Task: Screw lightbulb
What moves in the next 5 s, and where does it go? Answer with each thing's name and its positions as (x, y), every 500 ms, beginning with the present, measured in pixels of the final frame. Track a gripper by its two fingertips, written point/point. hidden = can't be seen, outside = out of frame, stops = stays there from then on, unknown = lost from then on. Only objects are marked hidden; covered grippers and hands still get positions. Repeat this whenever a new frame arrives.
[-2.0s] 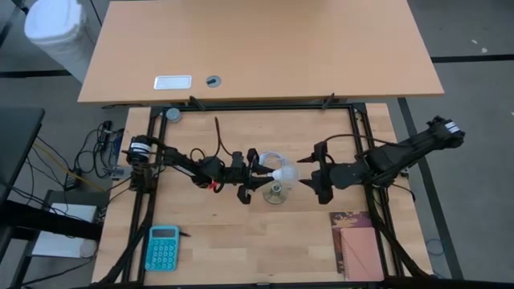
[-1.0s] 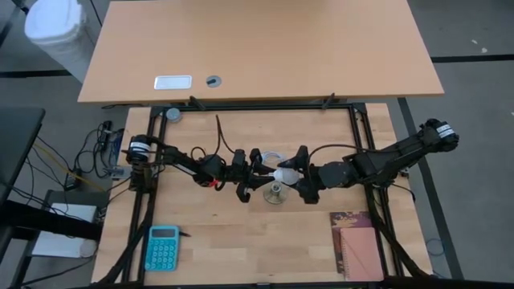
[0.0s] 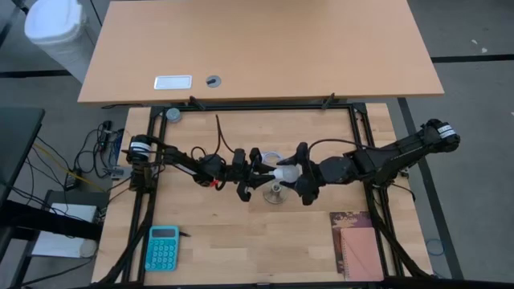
white light bulb: (287, 173) (287, 177) (287, 178) (287, 179) (286, 182) (287, 184) (288, 186) (289, 188) (287, 215) (274, 245) (270, 247)
robot's left gripper: (276, 170)/(274, 176) (276, 172)/(275, 177) (279, 175)/(278, 180) (279, 176)/(278, 182) (279, 181)/(278, 187) (279, 183)/(278, 189) (282, 186)/(281, 191) (279, 184)/(279, 190) (278, 182)/(279, 187) (274, 195)/(273, 200) (274, 201)/(273, 207)
robot's right gripper: (280, 181)/(277, 163) (283, 184)/(279, 166) (289, 188)/(284, 170) (286, 189)/(280, 172) (286, 190)/(280, 174) (285, 193)/(279, 176) (287, 191)/(281, 174) (285, 192)/(278, 177) (286, 184)/(282, 168) (292, 178)/(298, 164) (296, 204)/(299, 190)

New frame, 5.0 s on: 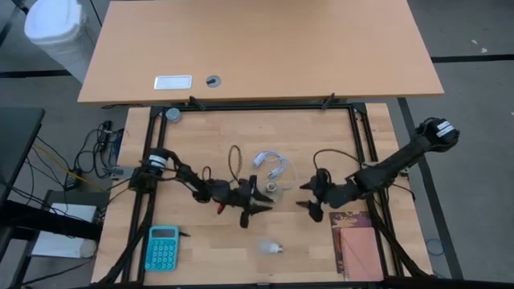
white light bulb: (270, 247) (278, 230) (284, 227) (281, 224) stops
robot's left gripper: (274, 201)/(273, 207) (269, 213)/(268, 220) (263, 227)/(262, 234) (261, 226)/(260, 233) (264, 215)/(264, 231) (263, 213)/(264, 230) (263, 214)/(263, 231) (267, 216)/(266, 233) (269, 218)/(268, 236) (270, 218)/(269, 235) (275, 217)/(274, 237)
robot's right gripper: (296, 204)/(299, 190) (290, 237)/(292, 220) (288, 242)/(293, 227) (284, 232)/(288, 217) (281, 231)/(283, 215) (281, 233)/(282, 216) (278, 231)/(278, 215) (277, 233)/(277, 216) (281, 231)/(281, 215) (287, 231)/(288, 215) (282, 231)/(283, 214)

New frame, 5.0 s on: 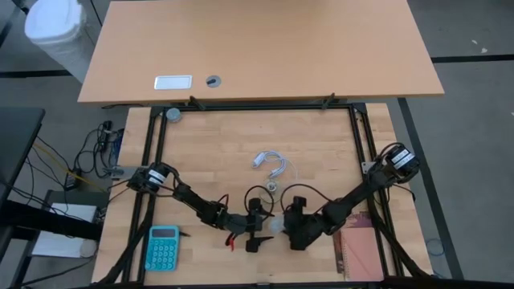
white light bulb: (279, 224) (279, 223) (279, 222) (279, 221) (281, 223) (281, 223) (280, 214) (278, 200) (273, 180) stops
robot's left gripper: (275, 217)/(274, 237) (278, 214)/(278, 233) (279, 212)/(278, 232) (282, 212)/(281, 231) (285, 215)/(284, 234) (285, 217)/(285, 232) (285, 216)/(284, 230) (279, 192)/(280, 207) (269, 170)/(269, 185) (265, 173)/(264, 186) (265, 174)/(265, 187)
robot's right gripper: (282, 231)/(283, 214) (279, 229)/(280, 213) (282, 231)/(284, 215) (283, 231)/(285, 215) (284, 233)/(286, 216) (285, 233)/(286, 216) (292, 230)/(293, 214) (294, 224)/(296, 208) (294, 226)/(297, 209) (292, 224)/(295, 207) (284, 219)/(288, 203)

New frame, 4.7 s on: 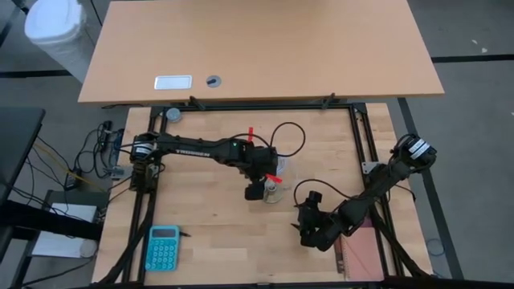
white light bulb: (270, 178) (268, 179) (267, 180) (267, 180) (264, 180) (261, 182) (260, 183) (258, 182) stops
round lamp socket with white cord: (271, 192) (270, 192) (270, 192) (269, 192) (266, 191) (263, 192) (262, 192) (261, 192) (260, 192) hidden (260, 192)
robot's left gripper: (264, 173)/(263, 186) (264, 175)/(263, 188) (264, 174)/(263, 187) (263, 174)/(261, 187) (262, 174)/(260, 187) (263, 175)/(260, 189) (264, 177)/(261, 190) (271, 176)/(268, 190) (271, 175)/(268, 191) (265, 208)/(261, 224) (247, 191)/(250, 203)
robot's right gripper: (292, 224)/(294, 207) (284, 212)/(287, 196) (275, 204)/(278, 188) (271, 200)/(273, 185) (273, 202)/(275, 187) (266, 205)/(268, 191) stops

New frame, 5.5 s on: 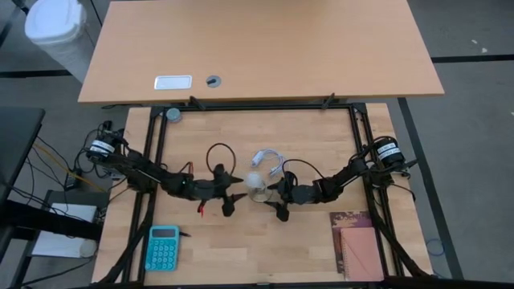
white light bulb: (255, 181) (255, 181) (255, 181) (255, 183) (255, 185) (256, 185) (259, 185) (261, 186) (263, 187) stops
robot's left gripper: (244, 182)/(248, 194) (250, 183)/(254, 195) (252, 178)/(256, 191) (258, 177)/(262, 190) (261, 178)/(265, 191) (262, 180)/(265, 191) (266, 181)/(268, 192) (271, 184)/(272, 195) stops

